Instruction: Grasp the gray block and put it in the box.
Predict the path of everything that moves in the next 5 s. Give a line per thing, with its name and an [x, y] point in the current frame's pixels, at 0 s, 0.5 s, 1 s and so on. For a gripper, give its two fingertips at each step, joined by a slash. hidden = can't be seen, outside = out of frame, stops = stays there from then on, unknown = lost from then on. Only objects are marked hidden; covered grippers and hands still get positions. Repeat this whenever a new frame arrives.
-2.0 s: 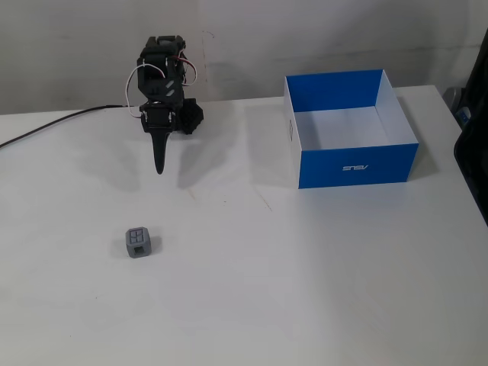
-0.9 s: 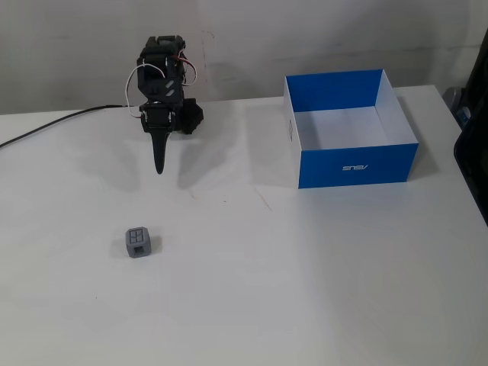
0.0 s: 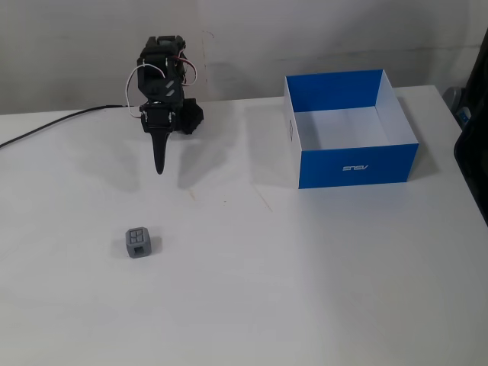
black gripper: [159, 173]/[160, 170] [162, 173]/[162, 170] [161, 173]/[162, 170] [161, 173]/[162, 170] [163, 172]/[164, 169] [163, 161]/[163, 158] [157, 157]/[158, 152] [146, 173]/[151, 163] [135, 188]/[144, 174] [129, 203]/[140, 185] [128, 217]/[139, 195]

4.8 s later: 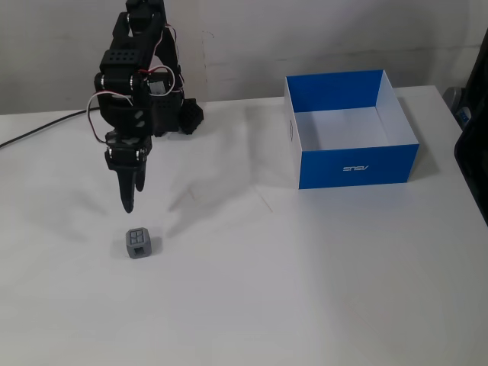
gray block: [138, 242] [138, 242] [138, 242] [138, 242] [139, 239] [142, 231] [144, 215] [159, 181] [193, 144] [235, 119] [280, 97]
black gripper: [129, 212]/[140, 191] [126, 226]/[137, 201] [115, 242]/[131, 212] [123, 249]/[136, 218] [130, 250]/[140, 222] [136, 243]/[143, 225] [140, 227]/[144, 214] [157, 192]/[160, 180] [194, 154]/[191, 144] [241, 126]/[231, 120] [291, 101]/[274, 99]

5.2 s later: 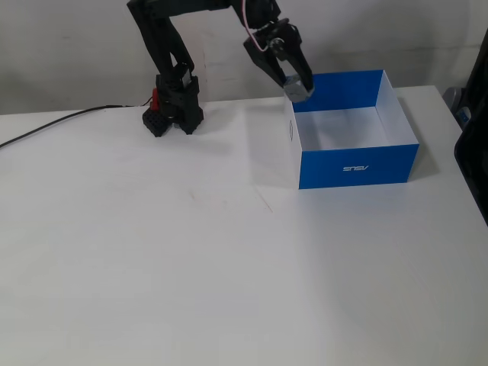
gray block: [298, 88] [322, 91] [330, 106] [325, 140] [324, 147] stops
black gripper: [310, 91]/[291, 91] [334, 91]/[313, 95] [347, 100]/[320, 104] [352, 102]/[320, 109] [325, 114]/[314, 116] [306, 117]/[300, 117] [263, 120]/[259, 120] [215, 115]/[213, 114] [180, 125]/[179, 123] [158, 140]/[158, 137] [159, 159]/[160, 156]

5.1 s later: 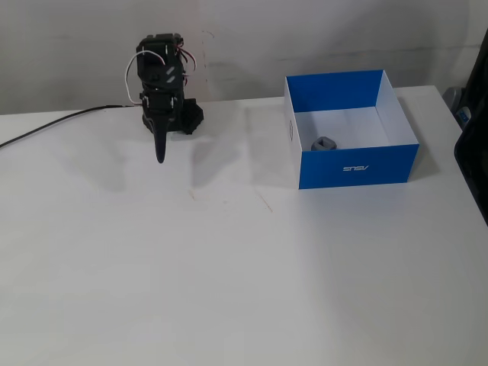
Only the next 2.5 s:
black gripper: [161, 162]/[161, 159] [166, 174]/[166, 171] stops

